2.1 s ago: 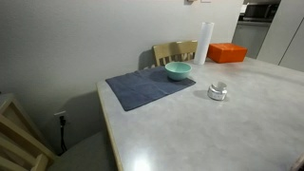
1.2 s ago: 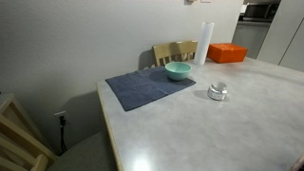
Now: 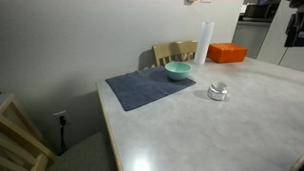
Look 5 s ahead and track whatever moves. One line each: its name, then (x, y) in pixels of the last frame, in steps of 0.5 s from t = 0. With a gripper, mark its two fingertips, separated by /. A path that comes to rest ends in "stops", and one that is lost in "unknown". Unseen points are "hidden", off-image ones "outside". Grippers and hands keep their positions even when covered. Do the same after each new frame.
gripper: (288, 46)/(297, 46) (275, 63)/(283, 65) (257, 65)/(259, 69) (244, 79)/(245, 86) (235, 76)/(235, 83) (227, 78)/(226, 86) (223, 82)/(223, 90) (220, 81)/(221, 90) (217, 82)/(218, 91) (215, 83)/(215, 89) (215, 82)/(215, 89)

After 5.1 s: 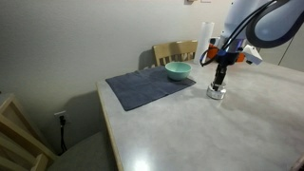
silver jar lid: (218, 85) (225, 78) (233, 71) (236, 70) (228, 78) (220, 80) (217, 79) (217, 78) (217, 76) stops
gripper: (215, 82)/(215, 89) (221, 71)/(219, 77) (236, 62)/(231, 66) (237, 68)/(232, 71) (229, 79)/(225, 82) (222, 80)/(218, 83) (219, 79)/(215, 82) (220, 77)/(215, 81) (219, 74)/(214, 79) (218, 71)/(213, 75) (219, 72)/(214, 76)

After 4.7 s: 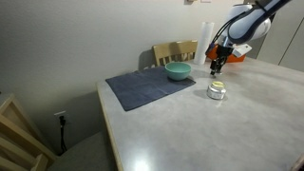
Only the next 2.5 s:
silver jar lid: (216, 73) (216, 75) (216, 77) (216, 78) (215, 81) (215, 82)
gripper: (218, 71)/(213, 74) (220, 74)/(215, 77) (219, 76)/(215, 79) (220, 76)/(213, 80) (218, 77)/(212, 82) (223, 73)/(215, 78)

